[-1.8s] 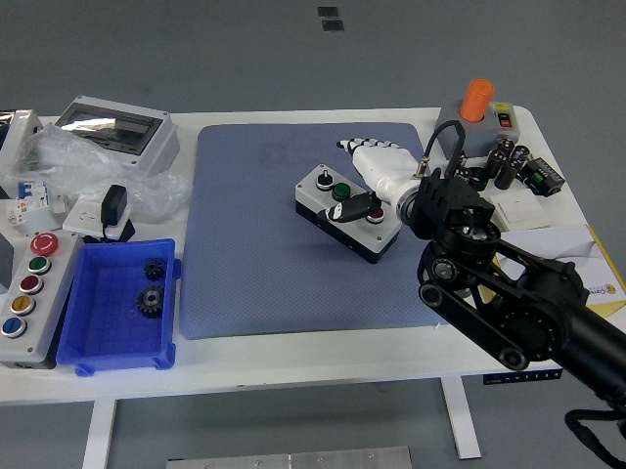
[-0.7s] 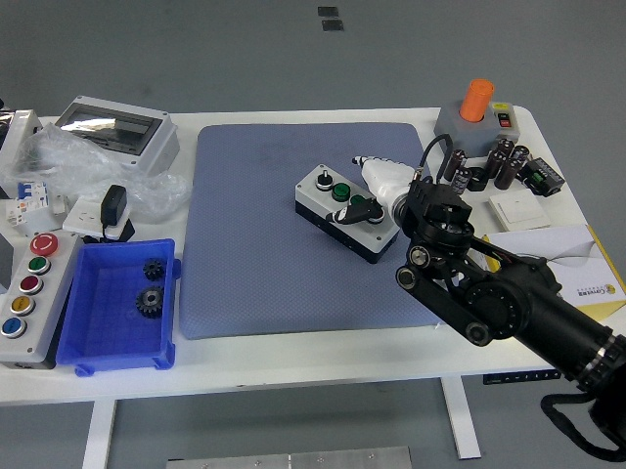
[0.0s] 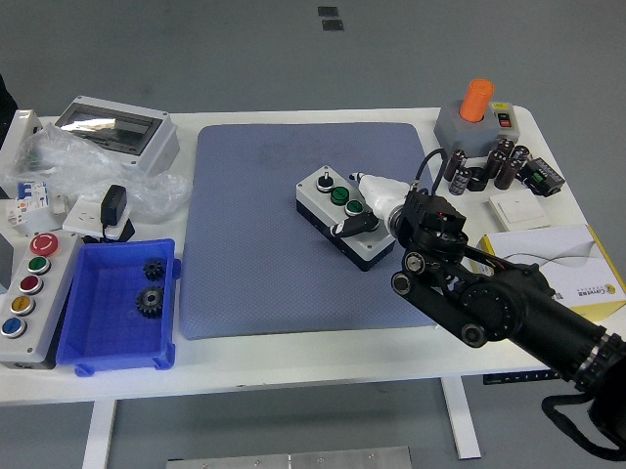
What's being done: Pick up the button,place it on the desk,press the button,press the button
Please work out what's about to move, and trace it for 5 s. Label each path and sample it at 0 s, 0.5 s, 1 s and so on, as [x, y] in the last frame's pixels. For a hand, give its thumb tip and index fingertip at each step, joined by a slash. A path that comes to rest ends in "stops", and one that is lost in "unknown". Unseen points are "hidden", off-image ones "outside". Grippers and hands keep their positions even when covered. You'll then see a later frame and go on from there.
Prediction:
grey four-button control box: [346, 217] [346, 219] [344, 223] [334, 200] [303, 210] [307, 234] [312, 236] [314, 242] [317, 233] [320, 232] [322, 232]
white and black robot hand: [326, 232]/[350, 177] [325, 231]/[347, 173] [325, 237]/[344, 182] [321, 219]/[328, 158] [298, 235]/[286, 173] [304, 249]/[300, 203] [311, 251]/[311, 208] [313, 257]/[313, 215] [319, 238]/[303, 198] [332, 237]/[306, 196] [353, 234]/[317, 190]
human hand on the left: outside outside outside [58, 46]/[50, 51] [72, 65]/[66, 72] outside outside outside outside outside outside
human hand on the right: outside outside outside outside [222, 66]/[229, 76] [256, 83]/[251, 95] [112, 64]/[104, 76] outside outside outside outside

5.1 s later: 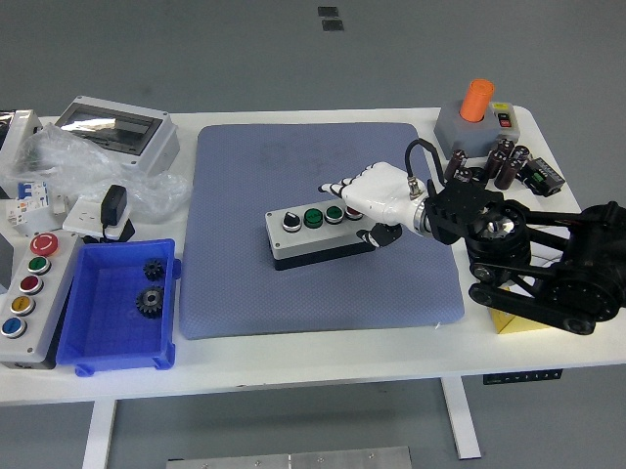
grey four-button control box: [323, 232] [323, 232] [321, 231] [318, 231] [319, 231] [310, 241] stops
white and black robot hand: [358, 234]/[319, 189] [376, 227]/[340, 181] [360, 227]/[329, 178] [345, 218]/[320, 194] [347, 221]/[323, 198] [341, 228]/[317, 205] [352, 224]/[327, 198] [359, 217]/[337, 191] [350, 220]/[327, 191] [349, 226]/[326, 196] [370, 210]/[349, 179]

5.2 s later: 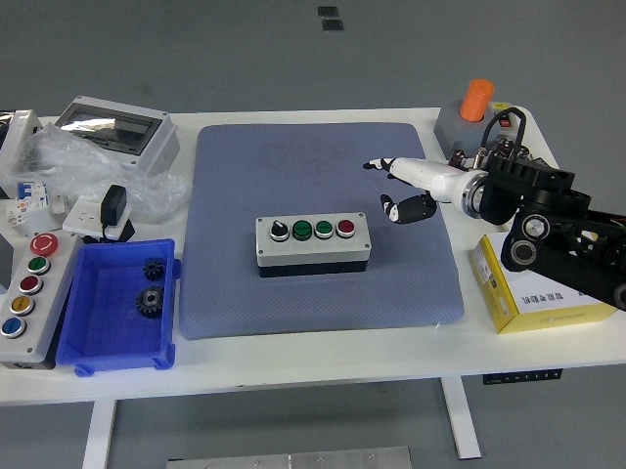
white and black robot hand: [383, 197]/[364, 166] [388, 217]/[366, 185] [374, 237]/[348, 216] [372, 254]/[347, 227] [394, 228]/[369, 204] [419, 178]/[413, 129] [514, 146]/[518, 113] [587, 133]/[574, 119] [618, 127]/[577, 107] [624, 122]/[615, 94] [624, 124]/[624, 93]

